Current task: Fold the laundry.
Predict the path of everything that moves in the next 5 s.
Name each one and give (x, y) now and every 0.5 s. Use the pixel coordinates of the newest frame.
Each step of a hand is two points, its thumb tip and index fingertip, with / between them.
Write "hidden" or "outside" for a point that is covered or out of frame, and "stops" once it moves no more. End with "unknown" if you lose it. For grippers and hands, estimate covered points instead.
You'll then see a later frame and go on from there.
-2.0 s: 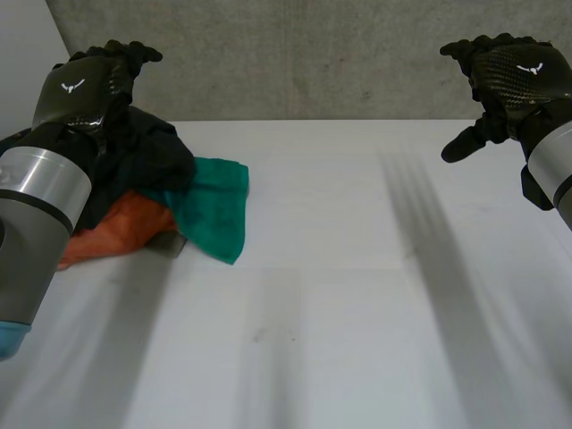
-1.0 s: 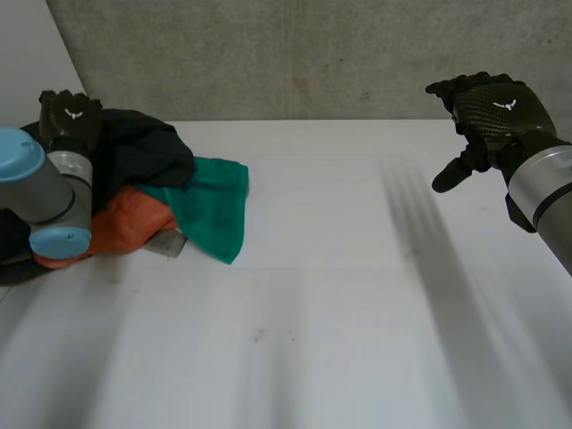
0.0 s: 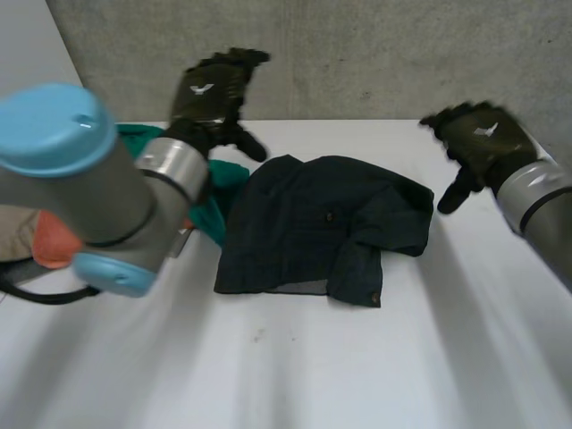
dark navy shorts: (317, 228) (317, 228) (331, 223) (338, 226) (344, 228) (351, 230) (357, 232) (363, 234) (354, 230) (322, 218) (290, 206)
green towel: (161, 179) (161, 179) (161, 179) (139, 163) (116, 148) (98, 139) (86, 142) (74, 144) (67, 146) stops
orange towel: (100, 204) (100, 204) (100, 204) (106, 203) (111, 202) (112, 201) (107, 199) (102, 196) stops
left robot hand: (262, 156)/(267, 56) (174, 213)/(196, 139) (197, 214)/(214, 143) (173, 187)/(185, 126) (149, 159)/(155, 109) (147, 159)/(152, 109) (179, 199)/(190, 135) (211, 240)/(228, 161) (228, 236)/(246, 160) (220, 167)/(231, 118) (213, 98)/(217, 76)
right robot hand: (442, 210)/(422, 122) (290, 240)/(275, 198) (304, 219)/(297, 183) (335, 231)/(326, 199) (367, 243)/(356, 214) (386, 242)/(373, 215) (387, 223)/(373, 195) (388, 204)/(372, 175) (400, 205)/(379, 165) (426, 236)/(398, 171) (453, 268)/(416, 177)

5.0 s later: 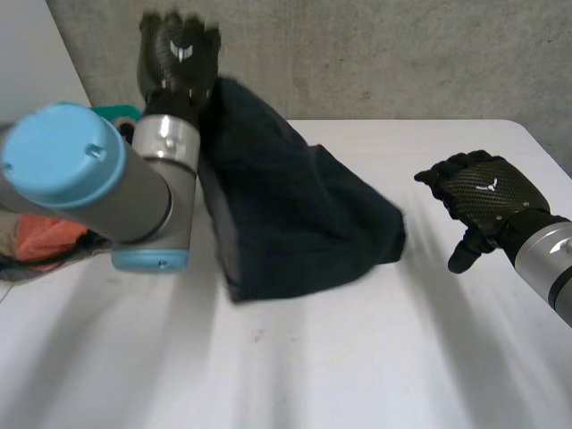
dark navy shorts: (290, 206) (307, 231) (317, 274) (323, 269) (353, 228) (375, 259) (374, 259) (341, 244) (315, 253) (322, 271) (331, 251)
left robot hand: (213, 98)/(217, 76) (330, 145)/(361, 62) (280, 201)/(312, 113) (255, 282)/(269, 257) (375, 282)/(391, 255) (279, 210)/(310, 128) (270, 250)/(282, 222) (252, 182)/(265, 156) (241, 170)/(253, 147) (225, 248)/(245, 173) (219, 278)/(233, 223)
right robot hand: (453, 268)/(416, 177) (459, 256)/(434, 165) (439, 269)/(416, 197) (392, 277)/(378, 247) (393, 165)/(382, 139) (465, 214)/(441, 136) (431, 353)/(408, 264) (436, 241)/(419, 193) (398, 192)/(384, 170) (416, 227)/(386, 174) (454, 203)/(428, 179)

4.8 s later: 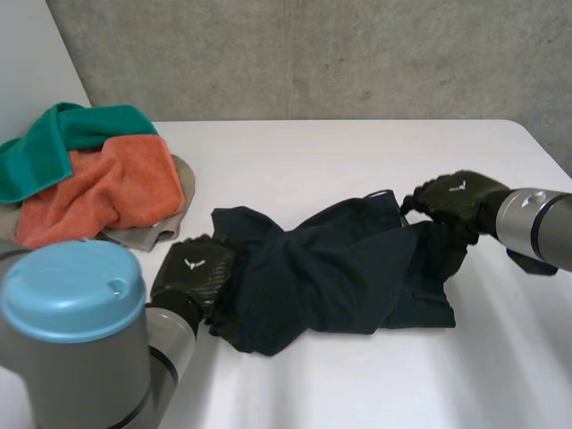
dark navy shorts: (322, 271) (344, 221) (356, 231) (328, 138) (308, 169) (309, 240) (312, 233) (318, 202) (320, 206) (322, 210) (324, 220)
left robot hand: (228, 326)/(243, 259) (207, 205)/(219, 169) (213, 169)/(223, 147) (202, 79)/(211, 63) (212, 138)/(222, 114) (219, 268)/(235, 224) (204, 302)/(224, 251) (195, 201)/(207, 174) (208, 223)/(220, 193) (220, 246)/(234, 212) (230, 269)/(244, 234)
right robot hand: (433, 232)/(402, 211) (485, 159)/(466, 132) (465, 144)/(450, 119) (427, 107)/(414, 80) (401, 191)/(384, 160) (389, 270)/(371, 241) (396, 256)/(381, 229) (423, 192)/(408, 165) (415, 216)/(399, 188) (407, 240)/(391, 210) (404, 264)/(388, 233)

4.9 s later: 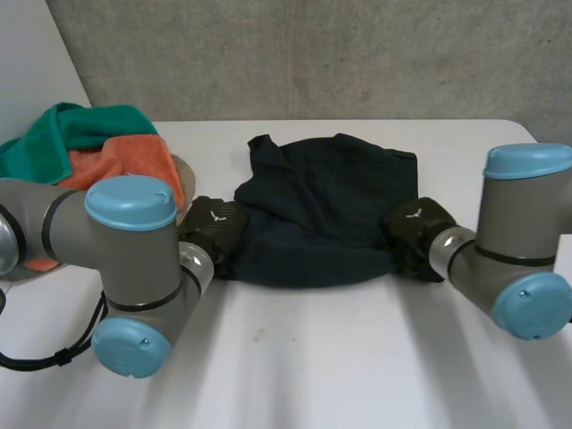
dark navy shorts: (324, 213) (327, 248) (331, 283) (330, 280) (326, 252) (322, 223) (322, 219) (322, 217) (322, 215) (323, 209) (315, 215)
left robot hand: (231, 264)/(245, 228) (228, 288)/(242, 258) (225, 312)/(238, 287) (224, 305)/(237, 281) (225, 278)/(239, 252) (225, 250)/(240, 222) (237, 221)/(248, 188) (238, 216)/(250, 183) (226, 261)/(249, 210) (236, 258)/(253, 224) (209, 169)/(222, 138)
right robot hand: (400, 259)/(384, 228) (420, 282)/(404, 254) (439, 304)/(425, 280) (438, 293)/(423, 270) (424, 259)/(408, 235) (409, 225)/(393, 201) (432, 271)/(406, 218) (428, 271)/(405, 227) (421, 248)/(401, 211) (420, 236)/(400, 202) (445, 143)/(428, 115)

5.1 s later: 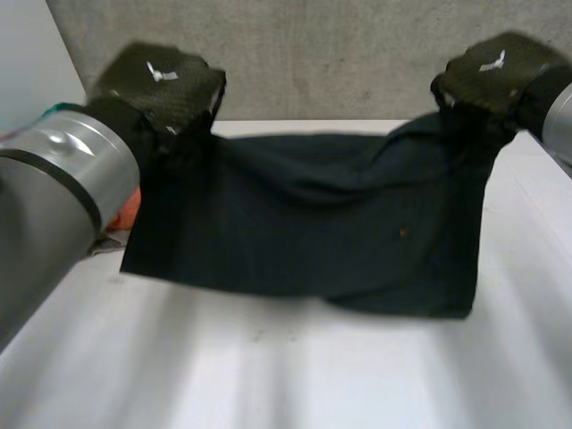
dark navy shorts: (313, 216) (326, 65) (324, 124) (322, 204) (324, 206) (320, 201) (335, 258) (325, 75) (311, 170) (308, 210) (310, 211)
left robot hand: (201, 147)/(214, 116) outside (240, 241)/(252, 214) (242, 219)/(254, 193) (252, 204)/(263, 179) (250, 198)/(262, 174) (237, 216)/(249, 191) outside (234, 259)/(248, 223) (226, 259)/(243, 220) (216, 256)/(233, 223)
right robot hand: (451, 121)/(435, 94) outside (399, 219)/(382, 188) (420, 242)/(403, 204) (423, 260)/(409, 214) (413, 234)/(400, 198) (430, 195)/(415, 171) outside (386, 231)/(367, 198) (390, 261)/(364, 224) (404, 260)/(376, 223)

